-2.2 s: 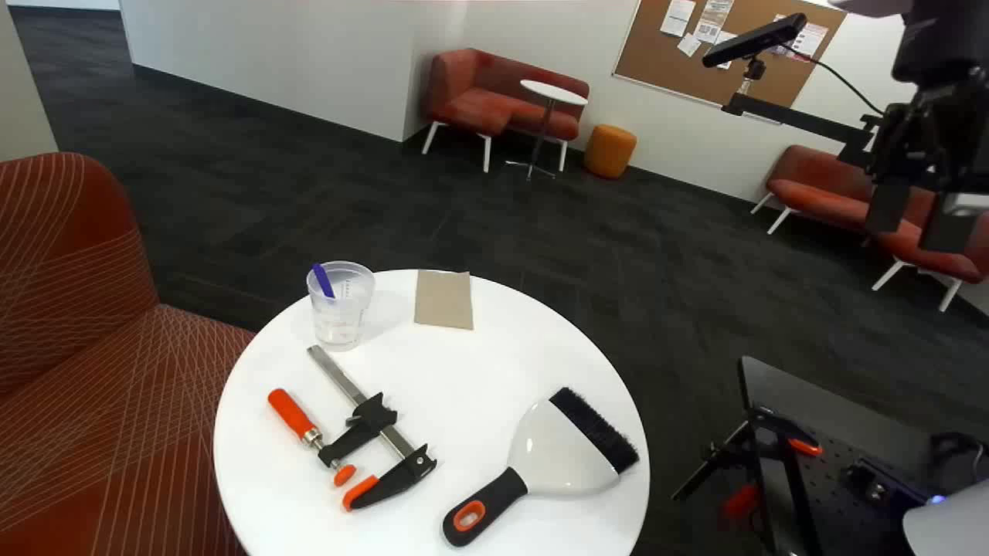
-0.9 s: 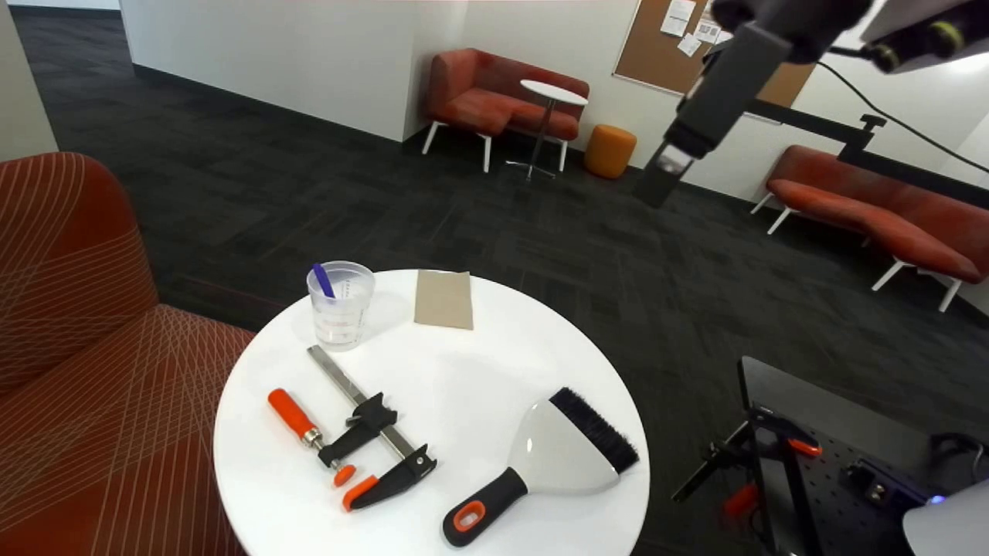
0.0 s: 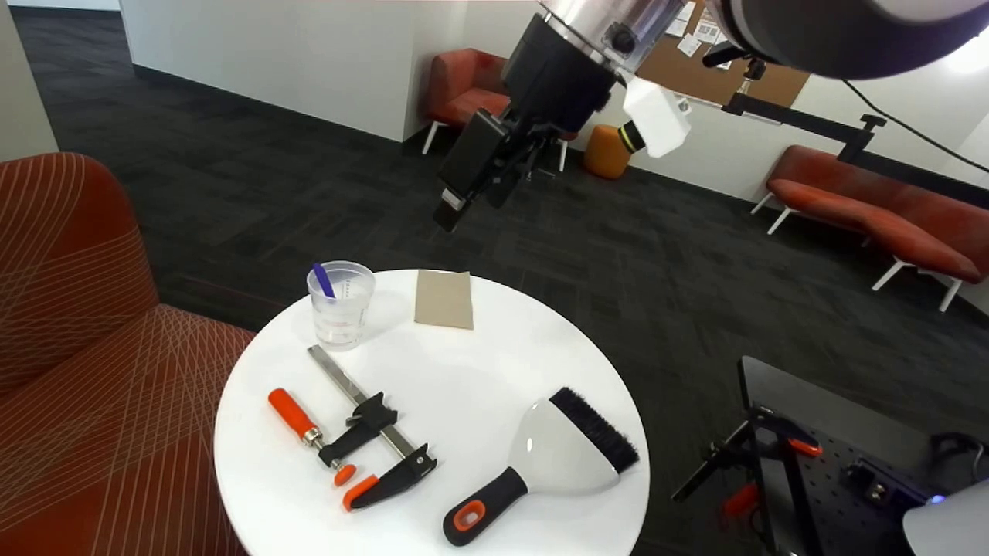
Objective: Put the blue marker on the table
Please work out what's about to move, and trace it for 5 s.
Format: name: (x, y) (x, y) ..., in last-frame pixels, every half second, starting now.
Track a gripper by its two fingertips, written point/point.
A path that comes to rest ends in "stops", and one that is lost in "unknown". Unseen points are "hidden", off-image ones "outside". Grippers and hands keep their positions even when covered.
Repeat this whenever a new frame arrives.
gripper: (487, 200)/(443, 221) (485, 201)/(441, 222) (453, 218)/(409, 246) (415, 236)/(367, 267) (385, 250)/(333, 281) (380, 249)/(331, 277) (380, 250)/(332, 278) (381, 254)/(339, 278) (366, 258)/(334, 276) (352, 269)/(329, 283) (343, 274)/(323, 286)

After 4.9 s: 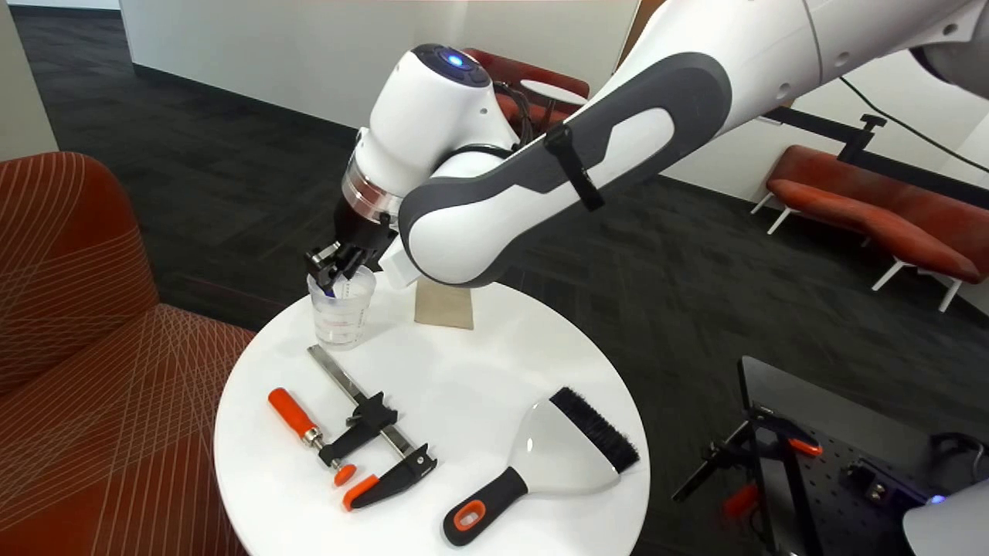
blue-capped marker: (332, 300) (332, 300) (334, 300) (337, 284) (368, 243) (401, 201) (462, 218) (505, 267) (532, 318) (532, 337) (528, 342)
gripper: (344, 273)/(323, 285) (340, 281)/(321, 293) (330, 289)/(323, 293) (333, 269)/(326, 273) (343, 216)/(336, 219) (391, 168)/(384, 170) (459, 194)/(453, 196) (498, 246)/(492, 250) (518, 295)/(513, 299) (526, 320)/(521, 325) (530, 304)/(509, 327)

